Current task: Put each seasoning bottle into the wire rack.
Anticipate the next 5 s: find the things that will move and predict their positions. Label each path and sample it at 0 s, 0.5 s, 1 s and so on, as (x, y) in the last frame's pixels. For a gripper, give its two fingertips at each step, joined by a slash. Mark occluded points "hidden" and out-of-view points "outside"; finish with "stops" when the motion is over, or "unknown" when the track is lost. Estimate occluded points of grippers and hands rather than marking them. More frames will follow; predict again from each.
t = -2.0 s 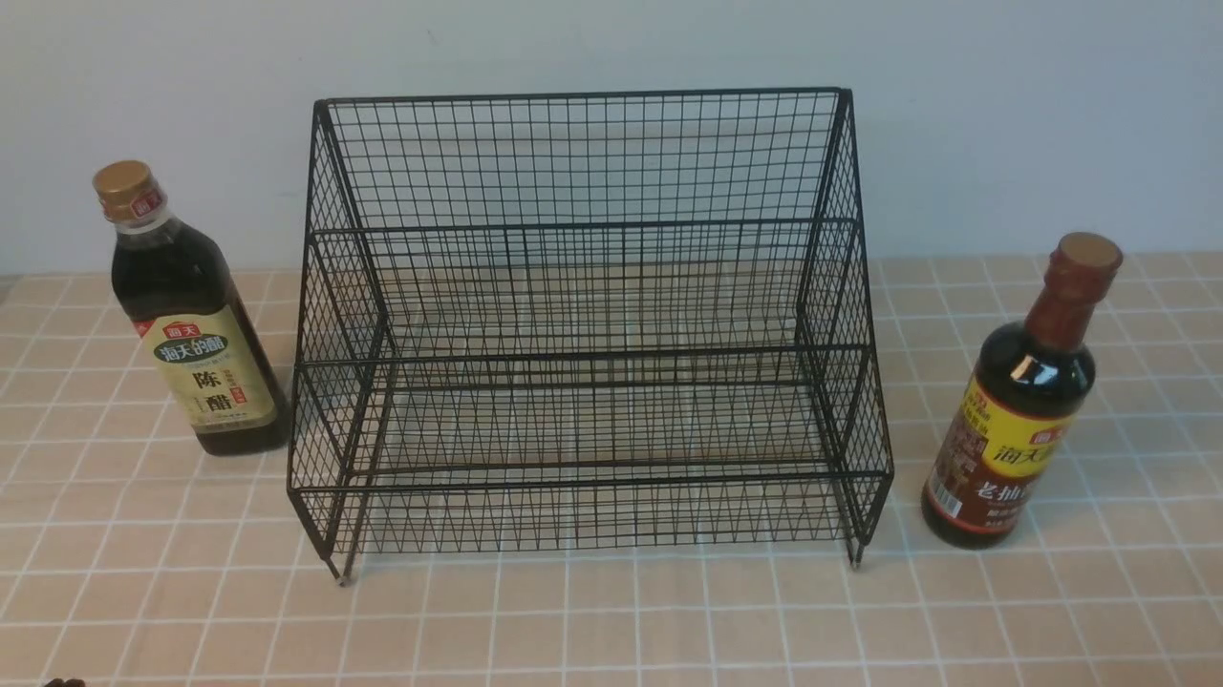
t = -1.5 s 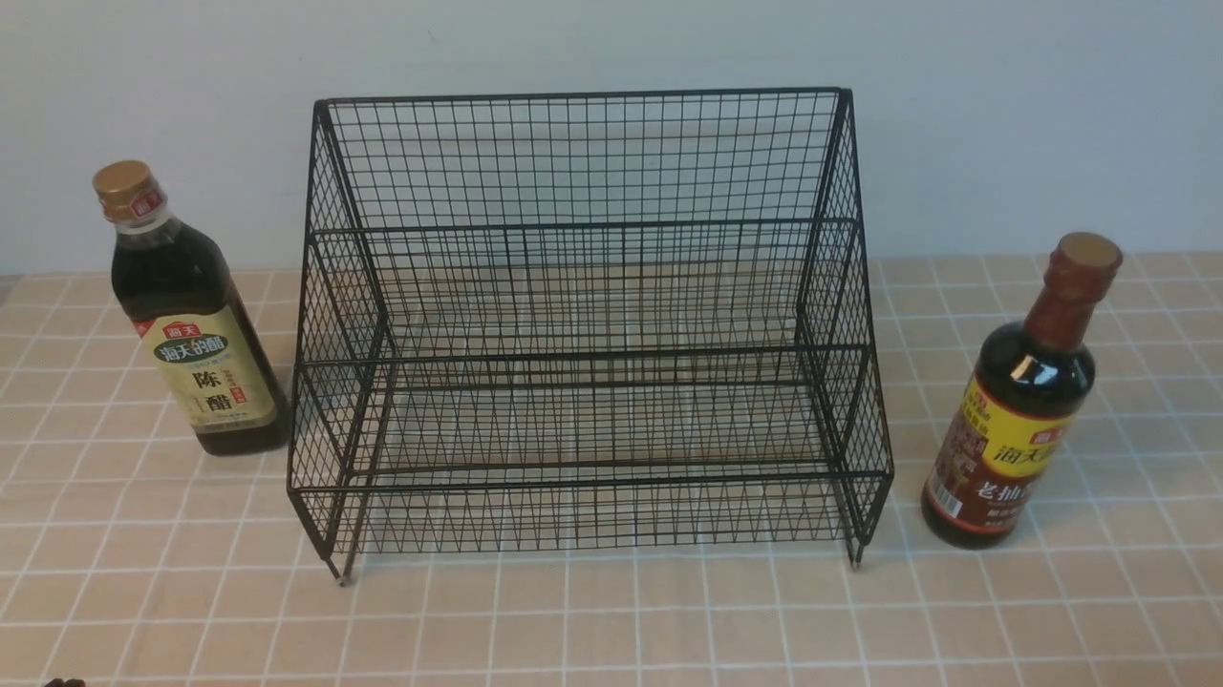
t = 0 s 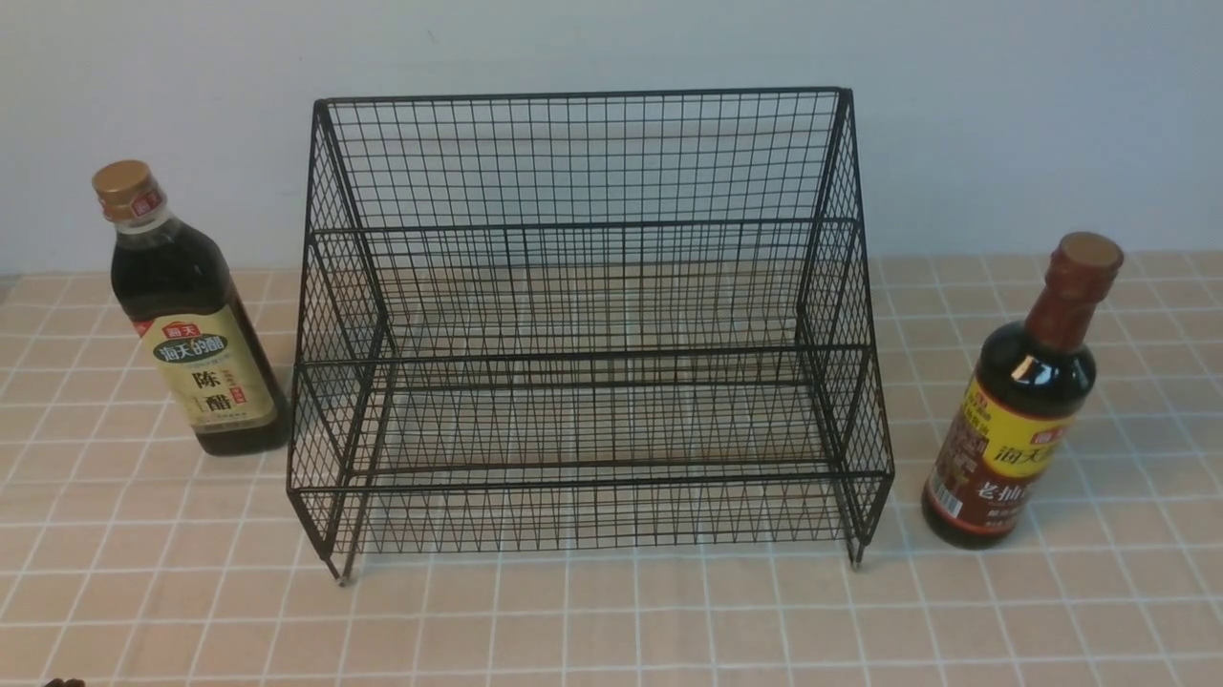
soy sauce bottle with yellow and brown label: (1019, 403) (1019, 403) (1019, 403) (1020, 403) (1080, 294) (1091, 116) (918, 122) (839, 146) (824, 189) (800, 260) (779, 299)
robot's right gripper: outside (1097, 246)/(1194, 232) (1031, 265)/(1144, 234) (1035, 307)/(1080, 295) (1093, 207)/(1144, 189) outside outside outside (809, 14)/outside (783, 165)/(815, 148) (772, 175)/(807, 158)

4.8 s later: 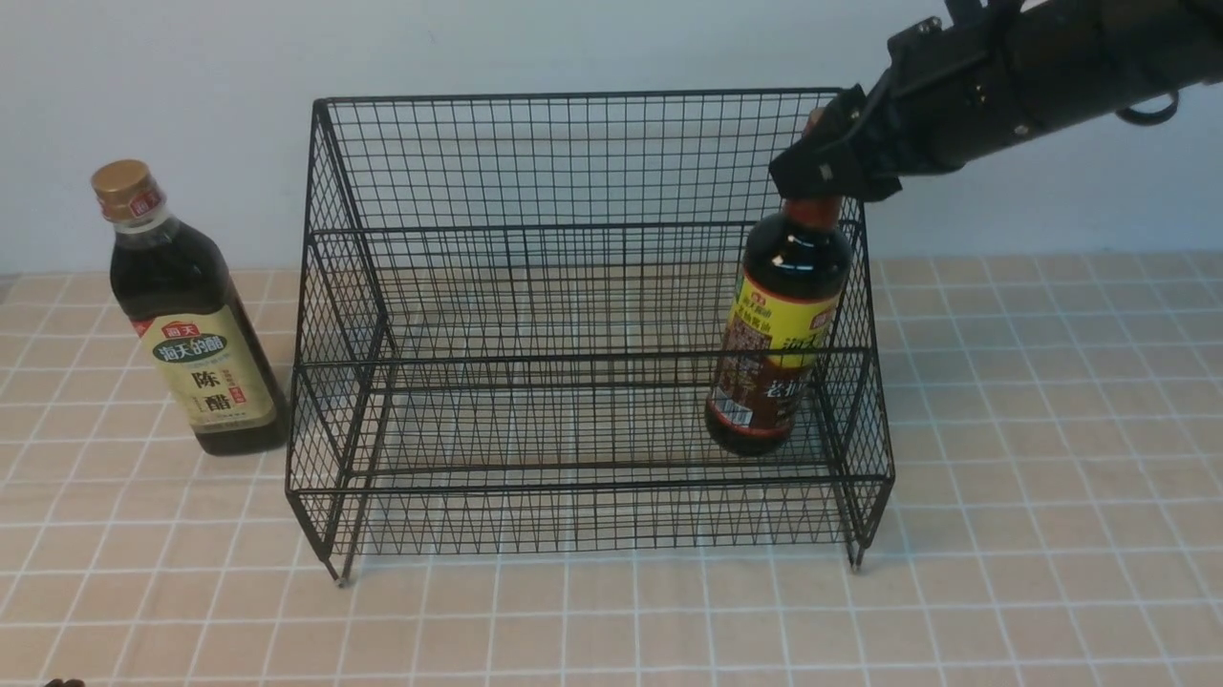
soy sauce bottle with yellow and brown label: (783, 298) (775, 299) (755, 302) stops
robot's right gripper: (779, 178)/(811, 161) (755, 151)/(807, 129) outside outside outside outside outside stops

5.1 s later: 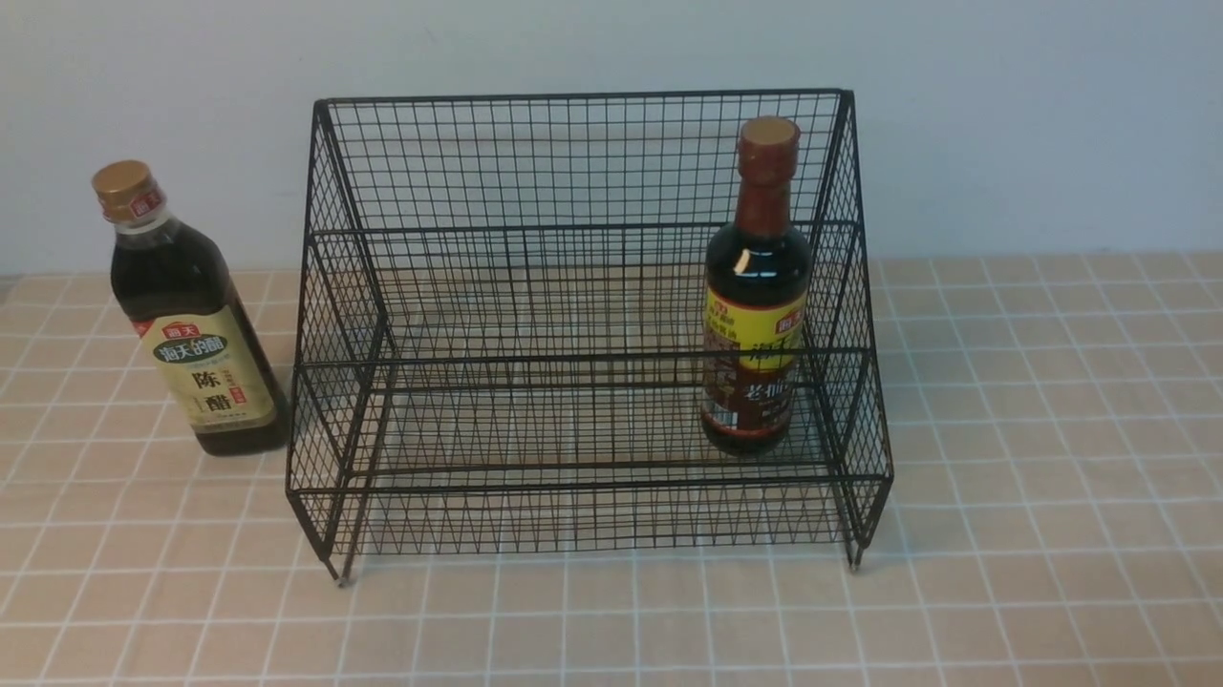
vinegar bottle with cream label: (193, 321) (193, 321) (193, 321) (193, 321) (193, 321) (122, 251) (34, 164) (57, 103) (264, 136) (327, 219) (356, 284)
robot's left gripper: outside (122, 184)/(122, 184) (68, 160)/(69, 160) (42, 128)/(146, 129) (93, 181)/(198, 186) (125, 195)/(177, 197) outside outside outside (322, 32)/(376, 37) (329, 161)/(380, 167)

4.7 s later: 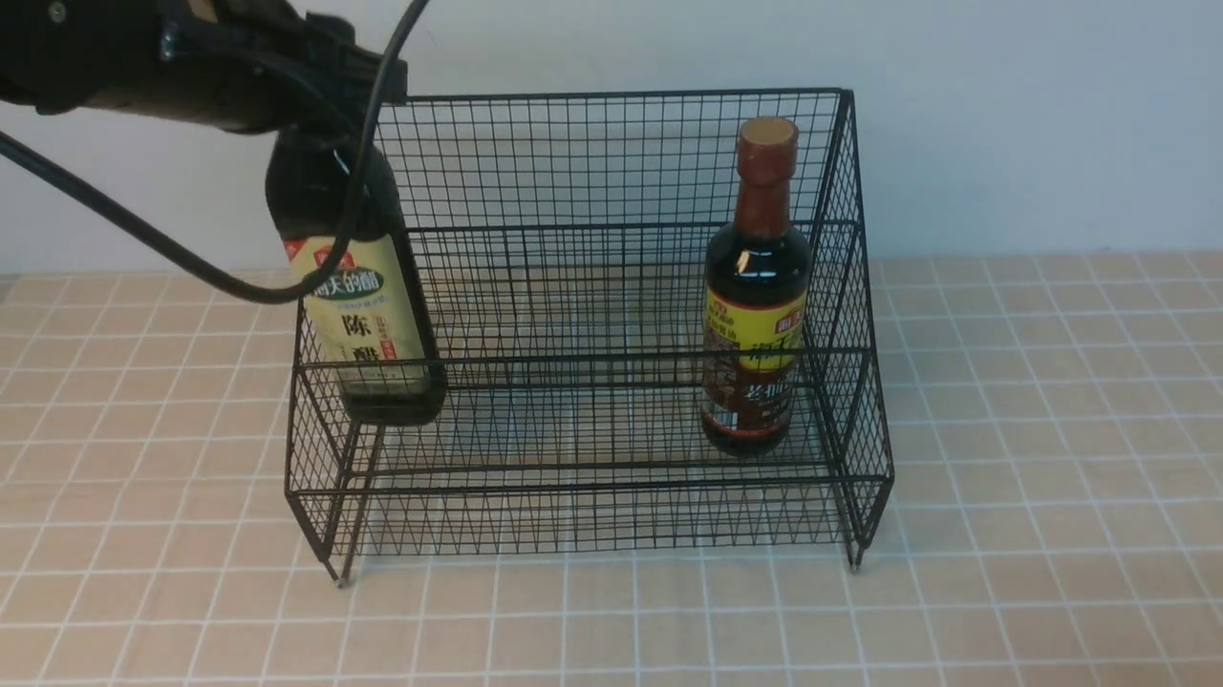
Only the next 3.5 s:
vinegar bottle with cream label: (352, 252) (359, 305) (369, 313) (378, 313) (386, 313) stops
robot's left gripper: (319, 79)/(372, 84) (330, 165)/(380, 170) (241, 97)/(350, 107) outside outside outside outside outside

